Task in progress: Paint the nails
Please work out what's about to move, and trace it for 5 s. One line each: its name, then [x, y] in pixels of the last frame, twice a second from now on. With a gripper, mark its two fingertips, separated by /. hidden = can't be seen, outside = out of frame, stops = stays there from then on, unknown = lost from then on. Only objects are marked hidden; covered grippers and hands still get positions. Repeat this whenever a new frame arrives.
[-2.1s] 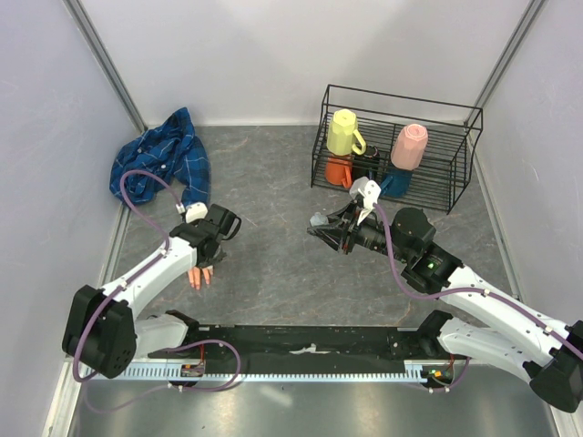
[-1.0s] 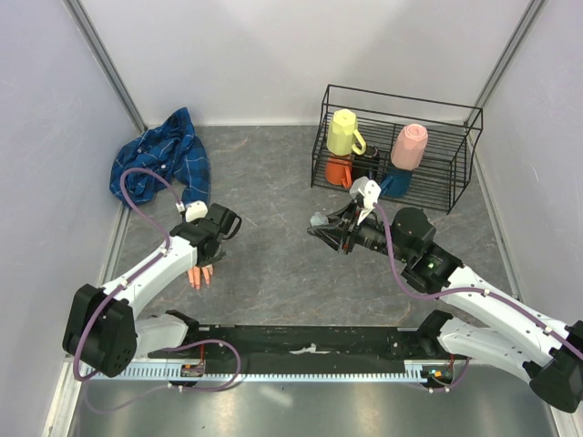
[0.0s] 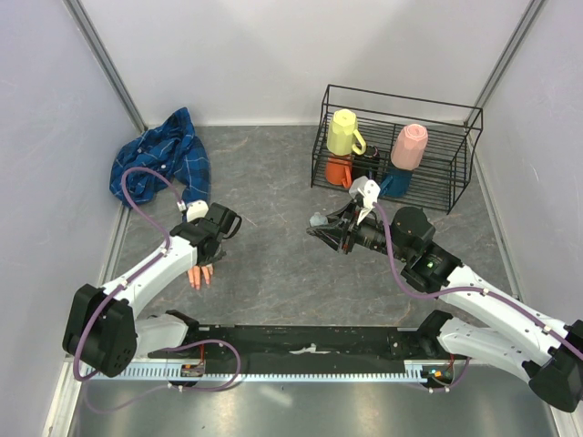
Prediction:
white brush cap: [210, 263] [210, 265] [210, 266] [210, 267] [210, 269] [210, 269] [210, 268] [210, 266] [210, 265] [220, 251] [251, 207]
robot's left gripper: [204, 258]/[207, 257] [205, 261]/[208, 260] [205, 261]/[208, 260] [207, 262]/[209, 261] [206, 263]/[208, 262] [206, 265]/[208, 263] [204, 264]/[207, 263] [206, 261]/[209, 260] [206, 261]/[208, 260] [214, 246]/[217, 245] [250, 194]/[252, 195]

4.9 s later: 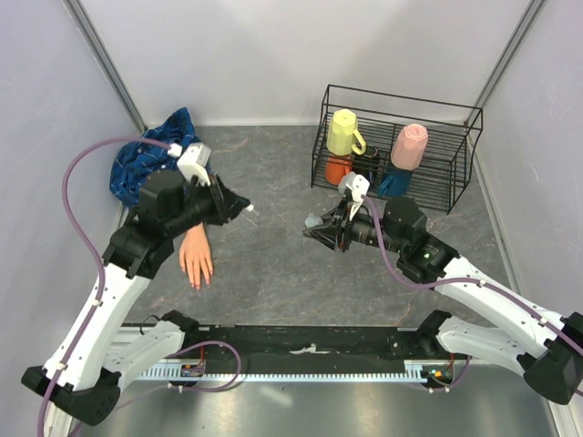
clear nail polish bottle: [313, 222] [309, 226] [304, 233] [302, 234] [302, 234] [303, 233] [303, 233] [303, 233] [303, 234] [305, 235] [310, 235]
white brush cap: [248, 207] [267, 207] [280, 207] [285, 211] [289, 215] [290, 216] [291, 214] [293, 218] [296, 223] [300, 226] [306, 226]
robot's left gripper: [245, 201]/[247, 201] [270, 198]/[272, 199] [278, 199]/[280, 200] [285, 203]/[286, 204] [288, 207]/[290, 208] [289, 208]/[290, 209] [289, 206]/[291, 208] [291, 209]/[293, 210] [296, 214]/[297, 215] [300, 219]/[301, 220] [307, 220]/[308, 222]
robot's right gripper: [305, 231]/[308, 224] [301, 234]/[304, 228] [297, 245]/[299, 238] [295, 246]/[297, 239] [295, 245]/[297, 238] [296, 244]/[298, 237] [297, 244]/[298, 237] [297, 244]/[298, 237] [297, 244]/[298, 236] [297, 244]/[299, 237] [303, 244]/[305, 237]

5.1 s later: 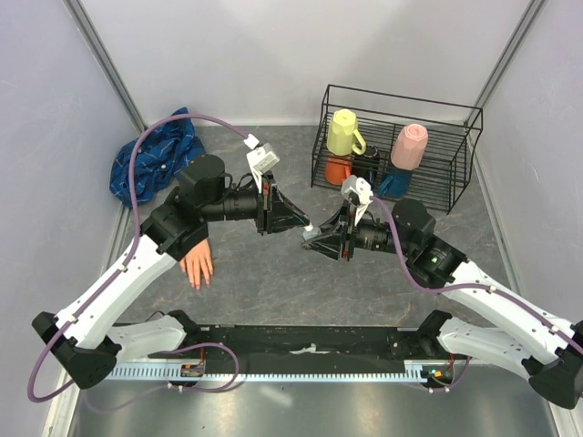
clear nail polish bottle: [312, 235] [312, 236] [312, 235] [316, 223] [318, 207] [319, 193] [319, 193] [319, 194] [320, 205] [318, 241] [316, 215]
white brush cap: [307, 226] [308, 227] [308, 225] [312, 213] [315, 195] [316, 181] [316, 181] [316, 182] [318, 191] [319, 227] [316, 204]
robot's left gripper: [307, 219]/[308, 221] [313, 222]/[314, 224] [308, 220]/[309, 224] [304, 217]/[311, 234] [278, 188]/[289, 198] [300, 172]/[310, 179] [310, 170]/[318, 177] [318, 177]/[323, 182] [326, 195]/[327, 197] [325, 232]/[323, 235] [297, 188]/[303, 213]
robot's right gripper: [303, 242]/[305, 236] [304, 247]/[305, 240] [302, 245]/[303, 237] [305, 232]/[306, 224] [307, 212]/[310, 205] [306, 201]/[310, 194] [306, 200]/[310, 194] [306, 201]/[310, 194] [306, 214]/[309, 206] [306, 250]/[304, 241] [307, 217]/[310, 209]

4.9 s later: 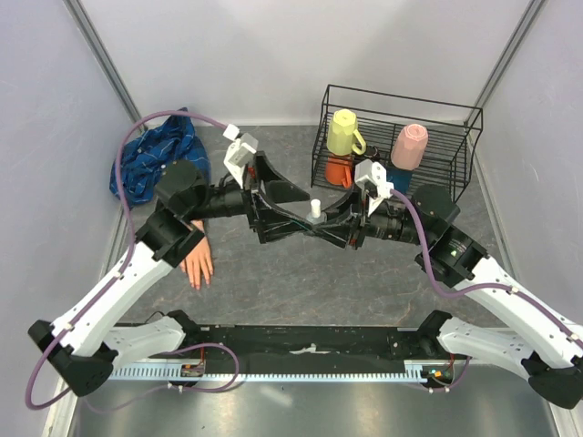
clear nail polish bottle: [316, 219] [317, 197] [318, 188] [318, 190] [320, 204] [318, 220] [319, 203] [320, 198] [324, 207] [325, 227] [322, 215]
white brush cap: [316, 209] [316, 186] [316, 176] [317, 178] [320, 191] [318, 208] [319, 192] [320, 186] [325, 195] [326, 214] [323, 204]
robot's left gripper: [310, 197]/[312, 223] [293, 173]/[301, 184] [308, 167]/[319, 174] [317, 172]/[322, 174] [325, 196]/[325, 196] [319, 196]/[319, 215] [292, 177]/[303, 192] [311, 178]/[322, 187] [324, 188]/[324, 188] [328, 232]/[328, 232] [297, 190]/[308, 215]
robot's right gripper: [306, 228]/[307, 219] [306, 198]/[311, 192] [307, 194]/[312, 189] [307, 195]/[312, 189] [308, 215]/[311, 207] [304, 231]/[305, 223] [308, 209]/[311, 201] [308, 205]/[312, 197] [310, 207]/[314, 199] [315, 250]/[314, 240] [311, 223]/[314, 214]

